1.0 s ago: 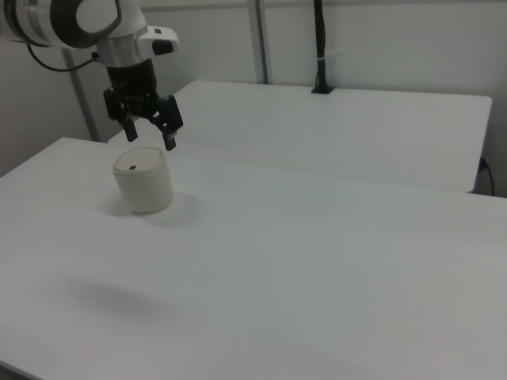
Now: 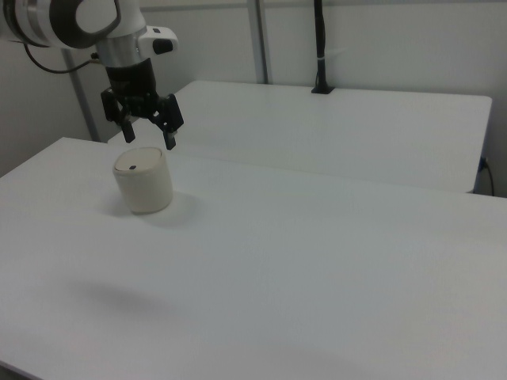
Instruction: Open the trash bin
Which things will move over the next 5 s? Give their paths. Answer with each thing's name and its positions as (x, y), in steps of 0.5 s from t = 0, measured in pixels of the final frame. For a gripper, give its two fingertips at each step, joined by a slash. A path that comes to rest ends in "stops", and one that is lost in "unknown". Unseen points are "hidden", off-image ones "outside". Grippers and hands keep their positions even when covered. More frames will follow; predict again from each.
cream trash bin lid: (139, 159) (139, 159) (139, 159) (139, 159) (139, 159) (138, 152) (138, 142) (137, 135) stops
gripper: (171, 148)/(134, 142) (163, 149)/(129, 147) (144, 146)/(137, 145) (138, 146)/(138, 146) (132, 155)/(132, 155) (133, 165)/(132, 165) (134, 154)/(133, 153) (137, 139)/(127, 127) (132, 133)/(116, 117) (140, 136)/(120, 121) (164, 140)/(139, 125)

